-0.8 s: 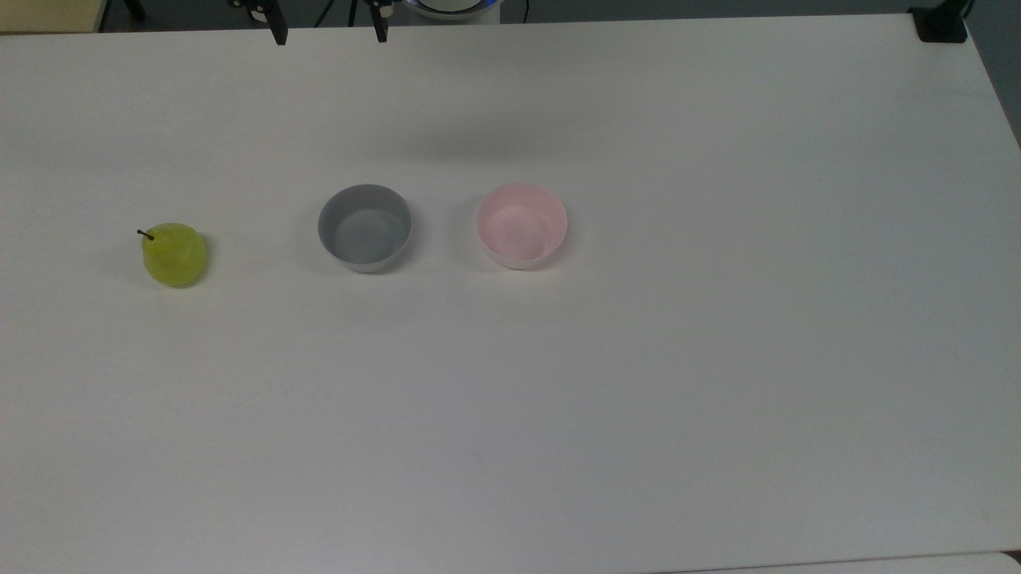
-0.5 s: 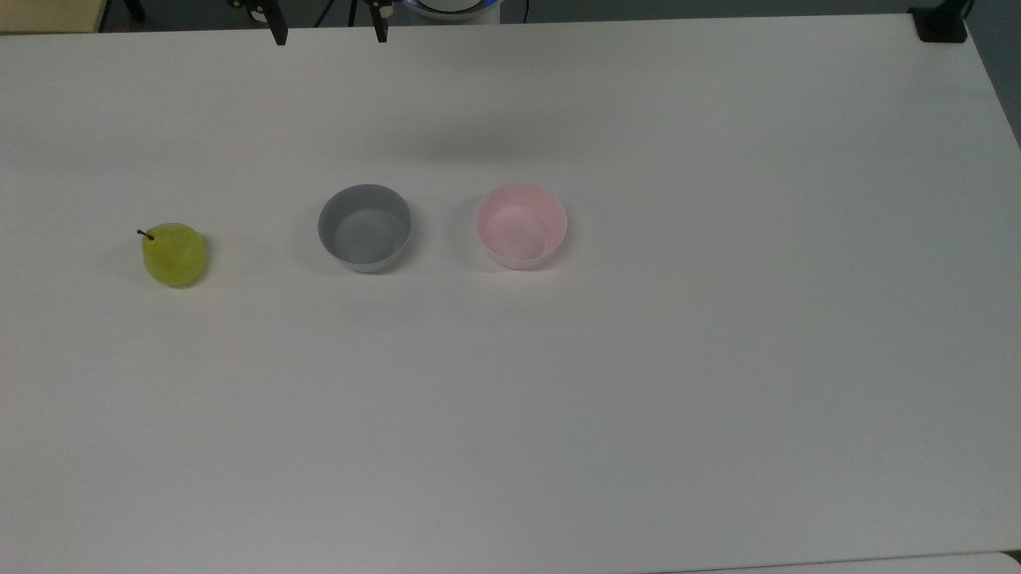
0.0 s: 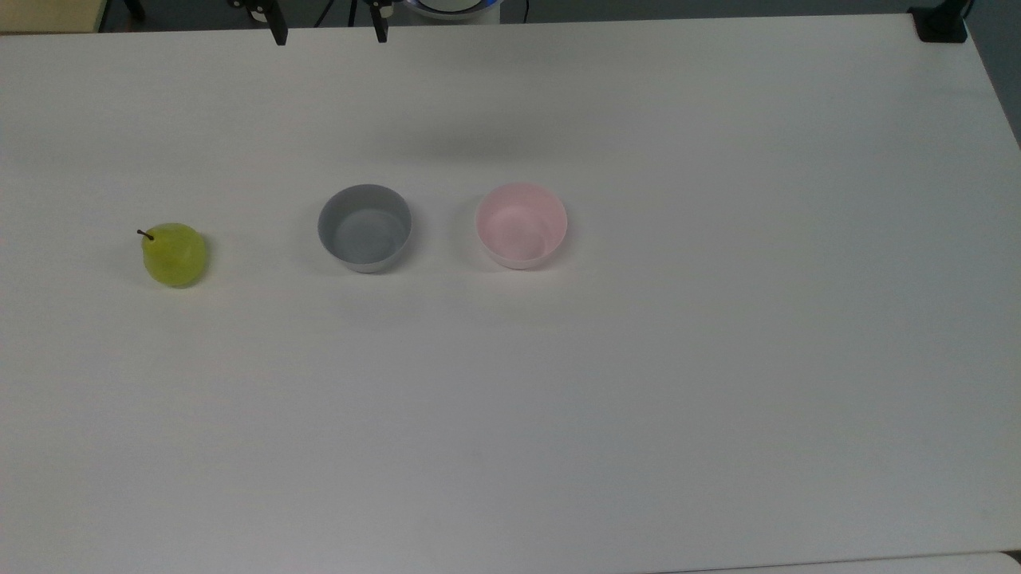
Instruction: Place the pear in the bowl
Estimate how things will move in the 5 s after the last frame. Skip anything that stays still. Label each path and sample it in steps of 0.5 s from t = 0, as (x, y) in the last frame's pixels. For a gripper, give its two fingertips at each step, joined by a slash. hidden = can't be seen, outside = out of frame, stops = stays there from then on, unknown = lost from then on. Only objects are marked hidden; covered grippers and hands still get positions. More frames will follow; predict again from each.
green pear: (174, 255) (174, 255) (174, 255) (174, 255) (174, 255) (174, 255) (174, 255) (174, 255) (174, 255) (171, 248) (169, 207)
gripper: (289, 44)/(381, 43) (288, 44)/(380, 43) (285, 61)/(377, 62) (276, 81)/(366, 76) (158, 90)/(249, 85) (127, 180)/(213, 179) (123, 204)/(204, 206) (130, 237)/(207, 239) (134, 254)/(207, 255) (148, 260)/(192, 261) (138, 209)/(185, 211)

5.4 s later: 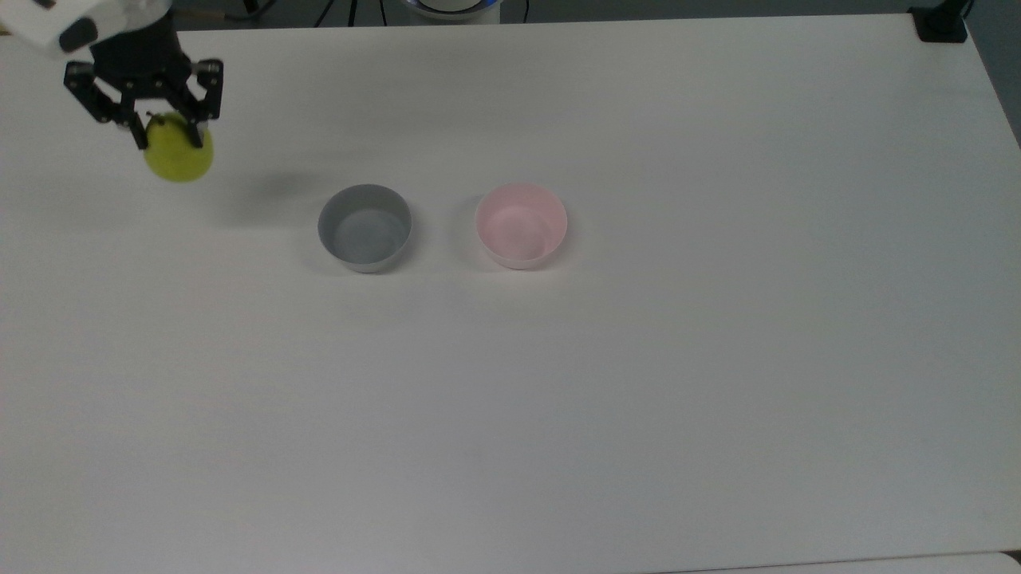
green pear: (177, 147) (241, 89) (342, 101) (428, 121) (508, 174) (518, 207) (517, 220) stops
gripper: (151, 146)/(201, 146) (213, 89)/(264, 86) (313, 104)/(362, 102) (399, 119)/(448, 113) (493, 190)/(539, 183) (508, 222)/(549, 215) (507, 240)/(547, 234) (484, 231)/(557, 222) (421, 162)/(502, 161) (343, 65)/(428, 72) (296, 63)/(384, 65)

